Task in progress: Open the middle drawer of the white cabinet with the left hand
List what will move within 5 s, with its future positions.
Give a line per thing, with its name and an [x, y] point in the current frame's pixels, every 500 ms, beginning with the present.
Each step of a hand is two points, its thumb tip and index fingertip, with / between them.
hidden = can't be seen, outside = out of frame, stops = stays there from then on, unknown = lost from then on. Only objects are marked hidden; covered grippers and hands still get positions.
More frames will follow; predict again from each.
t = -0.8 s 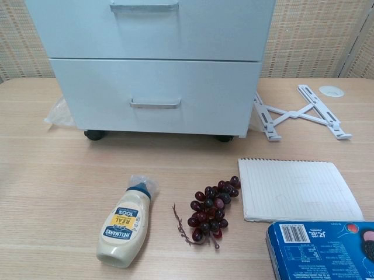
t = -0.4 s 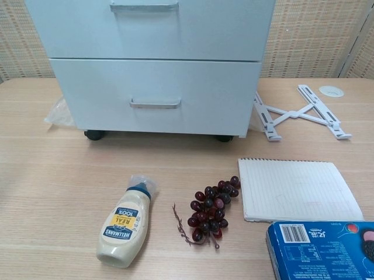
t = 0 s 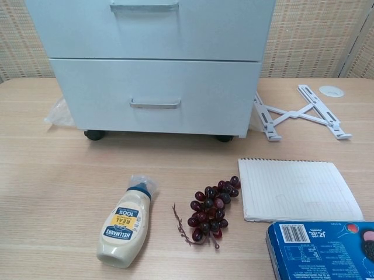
white cabinet drawer with handle: [152, 28] [152, 28] [152, 28] [152, 28] [151, 30] [150, 33] [148, 35] [145, 38] [142, 40] [139, 41] [138, 43]
left robot hand: outside [73, 0]/[98, 0] [90, 0]/[116, 0] [103, 8]/[129, 5] [102, 14]/[127, 9] [90, 20]/[118, 13] [76, 19]/[110, 15] [64, 19]/[102, 17] [53, 21]/[94, 19] [40, 23]/[85, 21] [23, 27]/[68, 24]

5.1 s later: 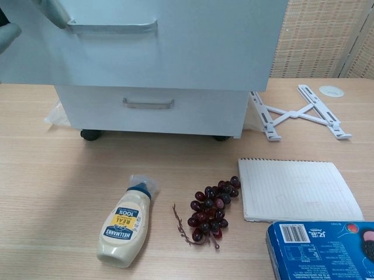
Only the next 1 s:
left robot hand: [19, 29]/[64, 25] [6, 25]/[40, 16] outside

